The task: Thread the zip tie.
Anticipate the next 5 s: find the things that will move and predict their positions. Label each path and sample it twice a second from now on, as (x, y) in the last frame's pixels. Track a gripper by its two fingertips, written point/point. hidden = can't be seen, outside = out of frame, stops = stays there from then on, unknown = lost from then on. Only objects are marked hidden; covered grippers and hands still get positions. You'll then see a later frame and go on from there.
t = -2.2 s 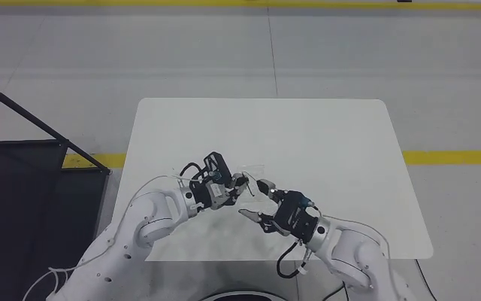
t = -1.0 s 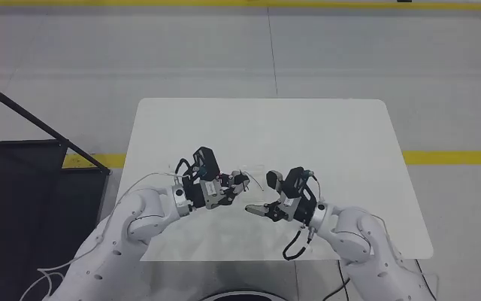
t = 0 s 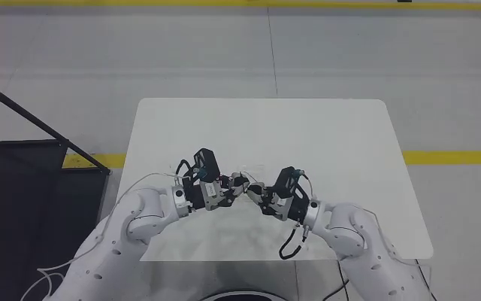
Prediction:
black zip tie: (243, 182) (254, 174) (258, 171) (257, 172) (259, 162) stops
robot's left gripper: (250, 182)/(250, 183) (249, 179)/(252, 185) (232, 162)/(250, 206) (227, 160)/(245, 199) (224, 162)/(240, 203) (227, 169)/(232, 203) (238, 170)/(233, 184) (246, 171)/(240, 174) (248, 168)/(245, 169) stops
robot's right gripper: (245, 190)/(245, 189) (246, 190)/(246, 190) (248, 189)/(248, 188) (246, 196)/(246, 196) (251, 182)/(251, 182) (253, 177)/(253, 177) stops

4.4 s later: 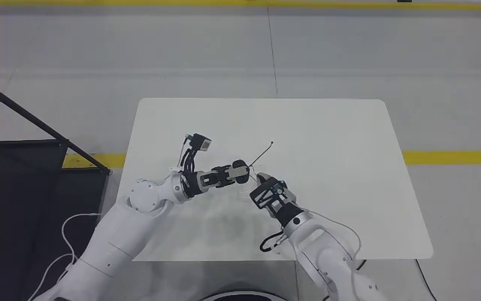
black zip tie: (257, 160) (258, 161) (259, 164) (261, 167) (264, 171) (267, 176) (266, 177) (264, 175) (256, 179) (255, 178) (243, 187)
robot's left gripper: (249, 168)/(247, 169) (249, 166)/(248, 166) (248, 167)/(248, 167) (248, 170)/(248, 170) (249, 176)/(248, 176) (243, 182)/(243, 182) (241, 187)/(241, 187) (240, 183)/(240, 183) (223, 166)/(215, 168) (205, 164)/(186, 167) (205, 164)/(186, 167)
robot's right gripper: (256, 174)/(257, 174) (255, 175)/(256, 175) (257, 174)/(257, 174) (265, 170)/(266, 170) (278, 168)/(279, 168) (289, 169)/(289, 169) (295, 169)/(295, 169) (284, 173)/(284, 172) (275, 175)/(275, 175) (278, 176)/(278, 176) (266, 190)/(267, 190)

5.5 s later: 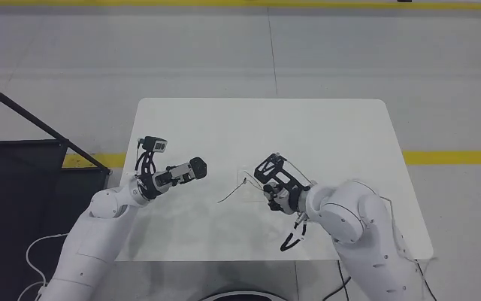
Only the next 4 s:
black zip tie: (243, 185) (243, 182) (247, 184) (249, 187) (250, 185) (250, 180) stops
robot's right gripper: (264, 193)/(264, 192) (260, 196)/(261, 195) (267, 197)/(267, 197) (263, 203)/(280, 196) (260, 197)/(275, 192) (252, 188)/(279, 181) (259, 175)/(290, 168) (291, 167)/(322, 158) (300, 165)/(331, 158)

